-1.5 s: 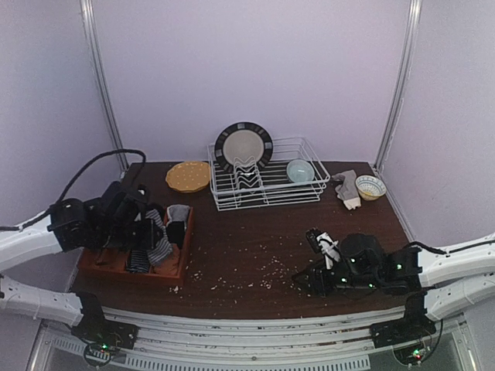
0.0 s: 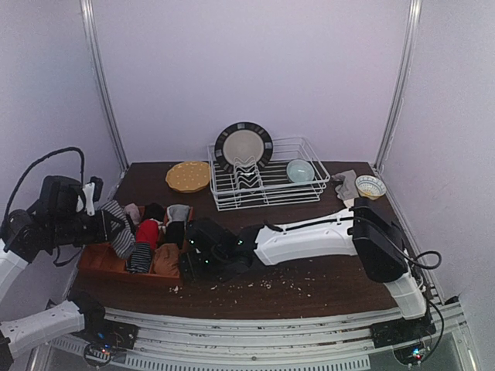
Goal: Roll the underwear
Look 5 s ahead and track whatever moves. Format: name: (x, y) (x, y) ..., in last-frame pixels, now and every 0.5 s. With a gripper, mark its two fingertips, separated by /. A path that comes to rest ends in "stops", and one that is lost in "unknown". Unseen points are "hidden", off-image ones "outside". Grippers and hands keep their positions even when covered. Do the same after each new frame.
grey striped rolled underwear: (118, 230) (130, 236) (142, 243) (154, 251) (162, 262) (165, 269) (164, 272) (161, 275) stops
brown wooden organizer box: (139, 249) (151, 251) (162, 253) (172, 254) (172, 254) (172, 254) (172, 254) (171, 256) stops
left gripper: (125, 227)/(125, 223) (136, 234)/(135, 229) (148, 240)/(146, 236) (159, 248)/(157, 244) (167, 262)/(167, 258) (170, 272)/(172, 267) (169, 279)/(175, 274) (166, 284)/(173, 279) (162, 286)/(170, 280) (167, 282)/(174, 274) (185, 277)/(187, 265)
right gripper: (184, 282)/(181, 268) (201, 273)/(198, 261) (219, 265)/(215, 255) (233, 258)/(230, 249) (235, 259)/(231, 251) (235, 260)/(231, 251) (236, 260)/(232, 252) (235, 261)/(231, 253) (236, 262)/(231, 253) (235, 261)/(230, 250) (241, 257)/(234, 243)

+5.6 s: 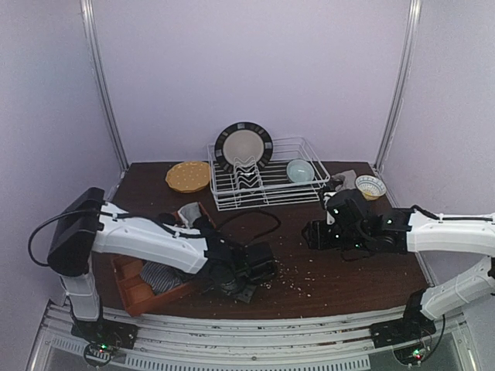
grey underwear with cream waistband: (347, 189) (347, 189) (347, 189) (347, 189) (347, 189) (347, 191) (336, 221) (290, 260) (259, 276) (259, 273) (263, 271)
grey striped rolled underwear: (160, 276) (147, 262) (137, 251) (134, 244) (134, 244) (134, 244) (134, 244) (134, 244) (134, 244) (134, 244) hidden
brown wooden organizer box: (170, 260) (154, 248) (145, 239) (142, 235) stops
left gripper: (247, 301)/(254, 292) (205, 281)/(208, 272) (186, 246)/(186, 233) (187, 214)/(187, 196) (184, 220)/(186, 204) (181, 226)/(185, 212) (178, 234)/(185, 219) (177, 240)/(185, 227) (176, 251)/(182, 239) (192, 270)/(195, 256) (224, 286)/(228, 277)
right gripper: (308, 247)/(302, 231) (325, 233)/(320, 218) (339, 218)/(336, 206) (346, 208)/(344, 199) (346, 210)/(340, 202) (345, 210)/(337, 203) (336, 204)/(334, 199) (299, 230)/(291, 225) (285, 258)/(276, 250) (300, 261)/(296, 251) (297, 255)/(294, 248)

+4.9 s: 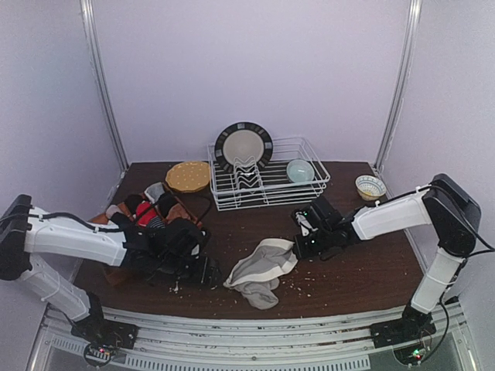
grey underwear with cream waistband: (261, 271) (265, 265) (268, 256) (278, 247) (293, 285) (282, 260) (278, 246) (278, 248) (279, 252) (280, 267) (276, 284)
left gripper: (217, 288)/(221, 274) (227, 276)/(230, 270) (223, 261)/(225, 256) (211, 249)/(212, 244) (230, 276)/(232, 271) (234, 240)/(238, 235) (235, 230)/(241, 222) (243, 251)/(252, 243) (252, 273)/(261, 263) (249, 287)/(258, 272) (231, 287)/(239, 272)
right gripper: (298, 258)/(294, 249) (305, 245)/(302, 241) (318, 233)/(315, 229) (348, 235)/(347, 231) (355, 255)/(353, 250) (327, 240)/(325, 233) (314, 223)/(310, 214) (299, 251)/(292, 241) (303, 276)/(295, 264) (308, 292)/(301, 275) (315, 278)/(308, 265)

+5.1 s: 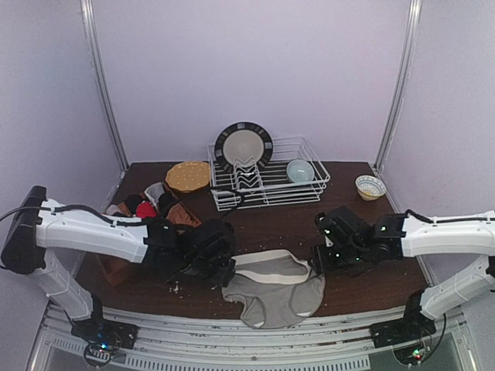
grey underwear with cream waistband: (275, 288) (275, 288) (279, 283) (280, 279) (277, 277) (275, 276) (275, 275) (274, 274) (274, 273) (274, 273) (269, 272)
left gripper: (227, 287)/(234, 272) (224, 283)/(232, 269) (228, 290)/(238, 274) (231, 288)/(241, 273) (234, 271)/(241, 262) (234, 256)/(243, 251) (234, 253)/(244, 247) (229, 254)/(236, 248) (225, 256)/(230, 250) (225, 260)/(230, 255) (222, 253)/(227, 249)
right gripper: (316, 274)/(309, 263) (310, 270)/(305, 258) (308, 250)/(303, 243) (308, 243)/(303, 239) (310, 264)/(304, 257) (310, 277)/(300, 268) (309, 290)/(296, 280) (311, 299)/(300, 289) (306, 295)/(293, 284) (290, 292)/(277, 280) (278, 291)/(264, 277)

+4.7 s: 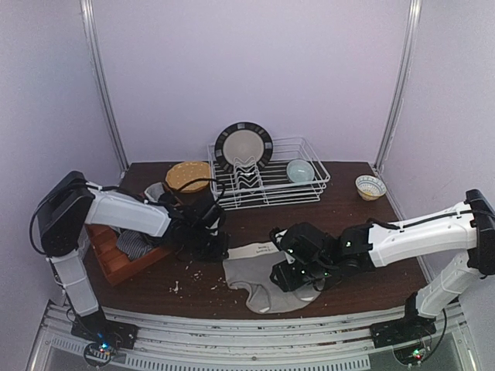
grey underwear with cream waistband: (273, 273) (265, 271) (265, 269) (265, 269) (262, 269) (258, 272) (258, 274) (260, 273) (264, 271) stops
left gripper: (224, 261)/(228, 257) (221, 246)/(225, 242) (223, 243)/(228, 240) (220, 246)/(225, 242) (216, 247)/(220, 243) (217, 243)/(222, 239) (222, 235)/(231, 231) (226, 246)/(232, 237) (230, 255)/(234, 247) (240, 250)/(249, 242) (242, 249)/(252, 242)
right gripper: (284, 291)/(271, 277) (273, 291)/(258, 277) (235, 297)/(223, 284) (224, 292)/(217, 280) (221, 288)/(216, 279) (239, 293)/(234, 285) (256, 273)/(251, 269) (266, 262)/(262, 259) (279, 260)/(271, 255) (291, 281)/(278, 276) (293, 276)/(281, 269)

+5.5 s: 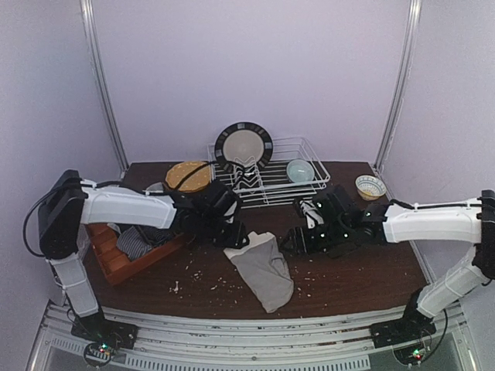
left gripper: (238, 249)/(249, 242) (226, 255)/(233, 247) (226, 257)/(230, 253) (224, 259)/(227, 254) (216, 262)/(219, 253) (211, 264)/(217, 254) (223, 262)/(229, 254) (238, 253)/(244, 246) (234, 252)/(238, 246) (231, 253)/(235, 247) (226, 245)/(231, 236)
right gripper: (291, 256)/(279, 247) (277, 244)/(270, 238) (275, 244)/(271, 240) (261, 236)/(257, 233) (244, 237)/(241, 233) (250, 241)/(245, 239) (259, 243)/(253, 240) (271, 235)/(262, 231) (278, 251)/(268, 247) (289, 257)/(282, 253) (264, 285)/(252, 272)

